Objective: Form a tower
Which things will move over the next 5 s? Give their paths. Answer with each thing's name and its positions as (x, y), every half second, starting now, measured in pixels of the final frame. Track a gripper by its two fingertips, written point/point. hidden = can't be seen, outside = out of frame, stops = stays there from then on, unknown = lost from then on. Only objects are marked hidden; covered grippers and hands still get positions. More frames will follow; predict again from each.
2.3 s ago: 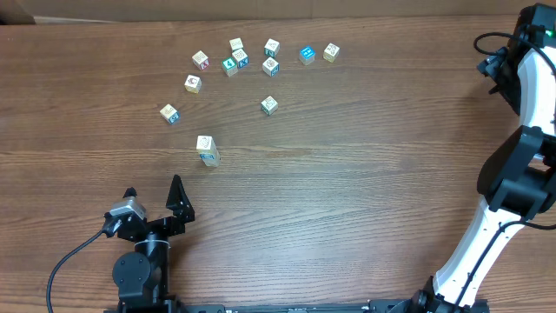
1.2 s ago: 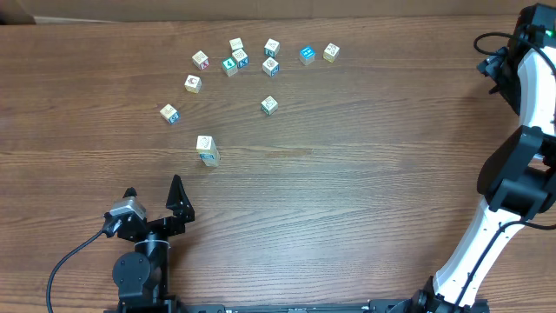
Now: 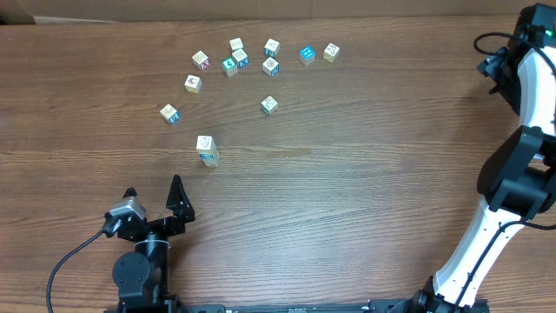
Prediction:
robot's right gripper: (493, 77)/(522, 106) (499, 63)/(529, 94) outside/(543, 33) outside/(450, 21) outside/(444, 23) (402, 35)/(455, 61) (401, 43)/(455, 68) (401, 43)/(454, 68) (392, 43)/(444, 67) outside/(428, 17) outside

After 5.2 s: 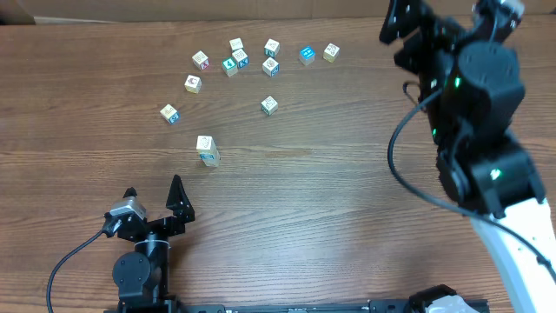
robot's right gripper: outside/(443, 26) (401, 113)/(438, 129) (404, 158)/(437, 169) (412, 164)/(443, 175) (408, 167)/(438, 178) (433, 165)/(462, 182) (427, 165)/(456, 181) (427, 165)/(456, 181) (427, 165)/(456, 181) (409, 169)/(453, 175) (394, 174)/(441, 172)

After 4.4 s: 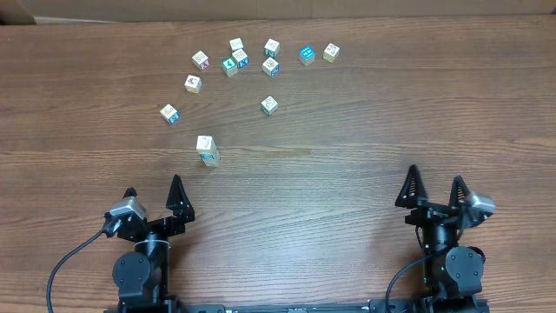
robot's right gripper: (416, 167)/(456, 178) (395, 174)/(442, 172) stops

